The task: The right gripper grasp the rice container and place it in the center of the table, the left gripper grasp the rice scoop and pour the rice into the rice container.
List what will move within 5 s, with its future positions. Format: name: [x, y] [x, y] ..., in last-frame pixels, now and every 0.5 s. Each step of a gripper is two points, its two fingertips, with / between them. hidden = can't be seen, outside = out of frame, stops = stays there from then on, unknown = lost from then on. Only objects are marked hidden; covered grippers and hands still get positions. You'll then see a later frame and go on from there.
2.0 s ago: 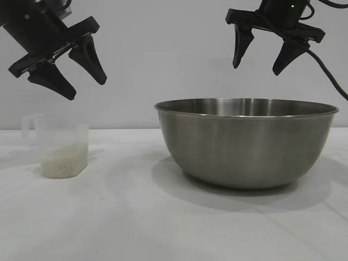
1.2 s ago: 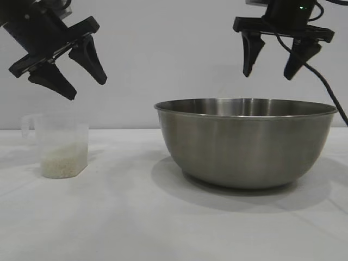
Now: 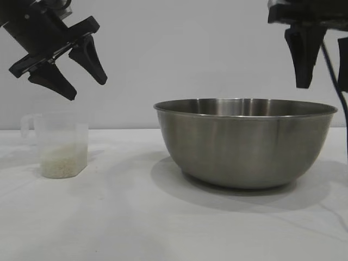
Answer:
stainless steel bowl: [246, 141] [246, 141] [230, 134] [219, 137] [199, 140] [183, 142] stops
right gripper: [303, 87]/[345, 91] [292, 120]/[333, 125] [293, 123]/[303, 127] [285, 121]/[292, 123] [263, 121]/[282, 125] [250, 113]/[283, 119] [279, 73]/[325, 76] [323, 3]/[347, 3] outside outside outside

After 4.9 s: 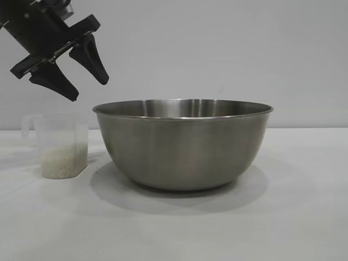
left gripper: [75, 98]/[106, 83] [78, 99]/[108, 81] [77, 100]/[108, 77] [32, 99]/[36, 91] [4, 91]/[7, 91] [5, 73]/[29, 74] [0, 50]/[10, 49] outside outside outside outside

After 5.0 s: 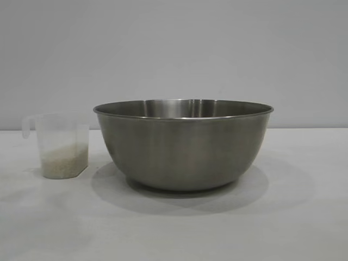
translucent plastic measuring cup: [61, 144] [61, 144] [61, 144] [61, 144] [63, 144] [64, 143] [69, 106] [120, 47] [148, 28] [168, 33] [169, 43]
left gripper: outside [0, 130]/[1, 109] [22, 126]/[16, 105] [27, 136]/[29, 118] [37, 140]/[46, 126] [52, 132]/[58, 127] [65, 94]/[69, 92] [109, 23]/[112, 21] [139, 2]/[142, 1] [173, 0]/[174, 0] [187, 9]/[189, 1]

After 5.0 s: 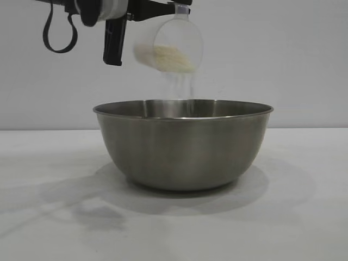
translucent plastic measuring cup: [169, 44] [169, 44] [169, 43] [169, 40] [163, 29] [139, 30] [88, 65] [51, 118] [34, 145] stops
left gripper: [188, 10]/[190, 1] [188, 11]/[190, 2] [188, 10]/[191, 2] [183, 8]/[187, 1] [162, 2]/[165, 0] [128, 13]/[134, 10] [84, 52]/[89, 49] [50, 103]/[55, 101] [8, 137]/[33, 131] [1, 154]/[0, 133] outside

